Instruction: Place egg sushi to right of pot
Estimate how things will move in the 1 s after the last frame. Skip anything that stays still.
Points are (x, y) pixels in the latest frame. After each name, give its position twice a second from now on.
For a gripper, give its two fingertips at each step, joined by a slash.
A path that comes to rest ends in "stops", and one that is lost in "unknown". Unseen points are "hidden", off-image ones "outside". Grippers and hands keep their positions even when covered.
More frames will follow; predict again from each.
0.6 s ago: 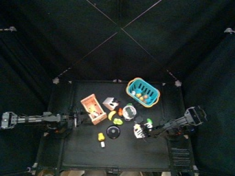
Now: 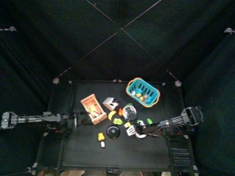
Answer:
egg sushi: (127, 125) (133, 121) (140, 115)
robot's right gripper: (125, 129)/(130, 125) (129, 125)/(135, 123) (138, 117)/(143, 114)

